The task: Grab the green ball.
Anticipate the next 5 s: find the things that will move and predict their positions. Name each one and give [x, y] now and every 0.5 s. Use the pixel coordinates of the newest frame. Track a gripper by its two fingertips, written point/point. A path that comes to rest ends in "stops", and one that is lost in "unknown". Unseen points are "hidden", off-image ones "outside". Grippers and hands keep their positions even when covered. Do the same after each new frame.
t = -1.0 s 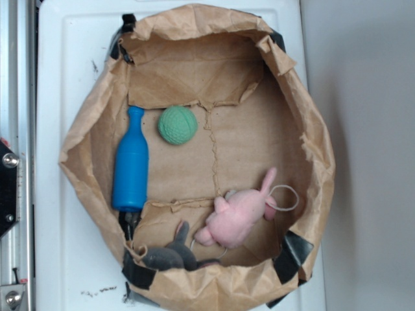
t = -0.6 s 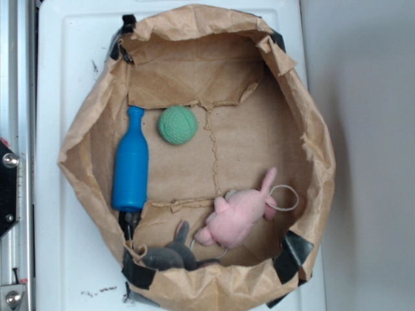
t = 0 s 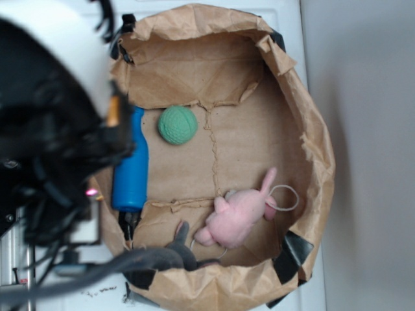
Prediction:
green ball: [178, 125] hidden hidden hidden hidden [202, 135] [202, 133] [192, 132] [182, 124] [183, 124] [179, 130]
black robot gripper: [84, 217]/[107, 126] [153, 188]/[182, 110] [157, 183]/[184, 111] [162, 178]/[186, 111] [166, 173]/[188, 111] [171, 149]/[188, 95] [176, 140]/[187, 89] [162, 148]/[179, 91] [147, 155]/[170, 92] [167, 146]/[179, 88] [166, 150]/[180, 92]

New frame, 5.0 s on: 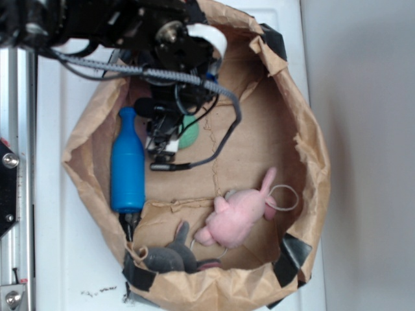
green ball: [179, 130] [174, 137] [172, 140] [173, 140] [173, 141] [181, 150] [187, 160] [186, 165] [185, 165] [187, 165] [178, 142]
black robot gripper: [166, 150]/[180, 92] [155, 152]/[174, 93] [154, 152]/[172, 93] [151, 140]/[169, 87] [150, 132]/[166, 79] [172, 163]/[186, 107] [184, 181]/[201, 125] [181, 192]/[203, 135] [182, 188]/[200, 143] [184, 183]/[198, 146] [175, 161]/[188, 123]

